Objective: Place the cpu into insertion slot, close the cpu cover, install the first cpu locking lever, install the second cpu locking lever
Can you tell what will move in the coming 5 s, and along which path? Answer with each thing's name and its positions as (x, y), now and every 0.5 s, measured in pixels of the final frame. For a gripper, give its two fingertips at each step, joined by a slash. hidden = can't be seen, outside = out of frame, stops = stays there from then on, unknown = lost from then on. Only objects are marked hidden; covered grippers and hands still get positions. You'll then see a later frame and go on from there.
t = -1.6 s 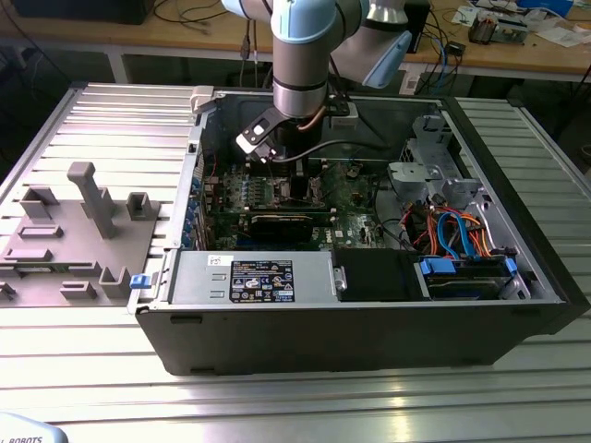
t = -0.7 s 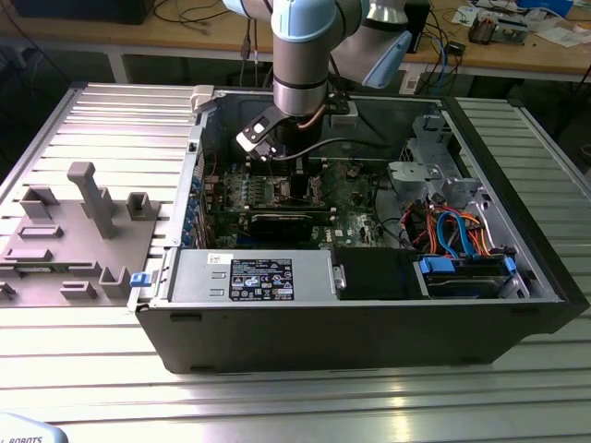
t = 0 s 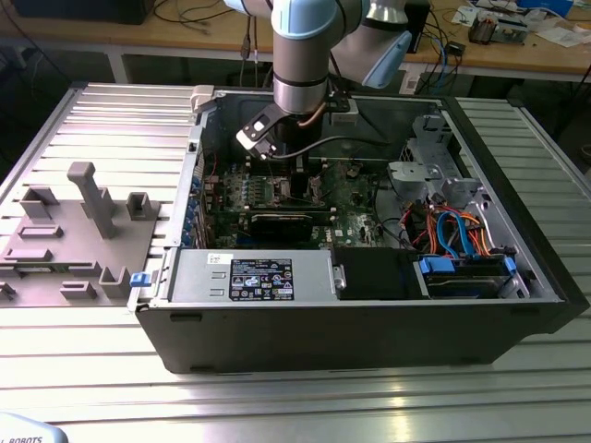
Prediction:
gripper: (296, 200)/(295, 180) (297, 201)/(295, 181) (297, 200)/(295, 181) (297, 198)/(296, 178) (298, 196)/(296, 178) (297, 191)/(297, 183) (297, 190)/(296, 188) (296, 191)/(296, 190) (297, 185)/(297, 185) (298, 176)/(298, 175) (300, 163)/(300, 163)

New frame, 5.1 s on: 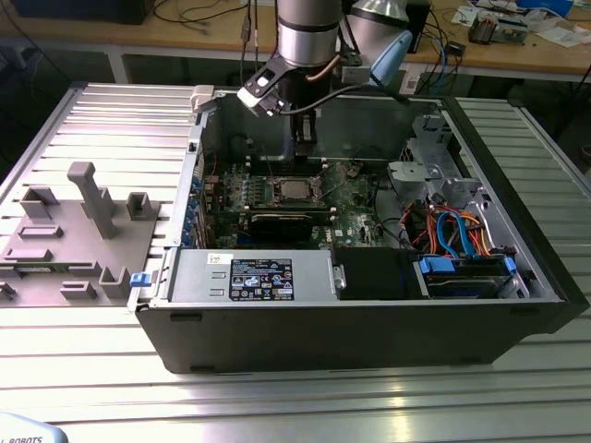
gripper: (300, 161)/(300, 161) (300, 157)/(300, 157) (300, 157)/(300, 156) (301, 157)/(300, 156) (304, 157)/(304, 157) (310, 157)/(310, 157) (314, 157)/(314, 157) (318, 157)/(318, 157) (322, 157)/(322, 157) stops

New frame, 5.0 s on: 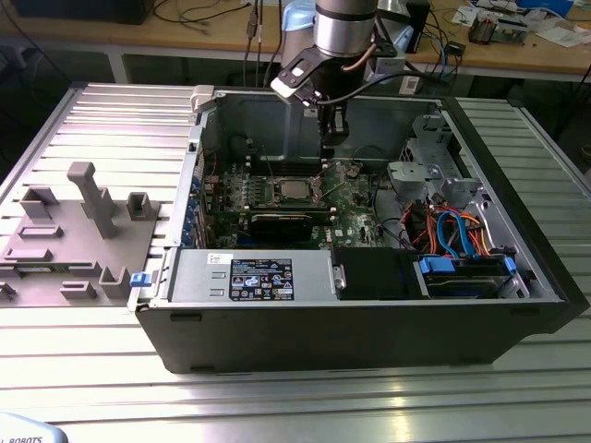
gripper: (326, 157)/(325, 157) (327, 157)/(327, 157) (331, 157)/(331, 157) (333, 157)/(333, 157) (336, 158)/(336, 157) (336, 159)/(336, 158) (336, 160)/(336, 159) (337, 160)/(337, 160) stops

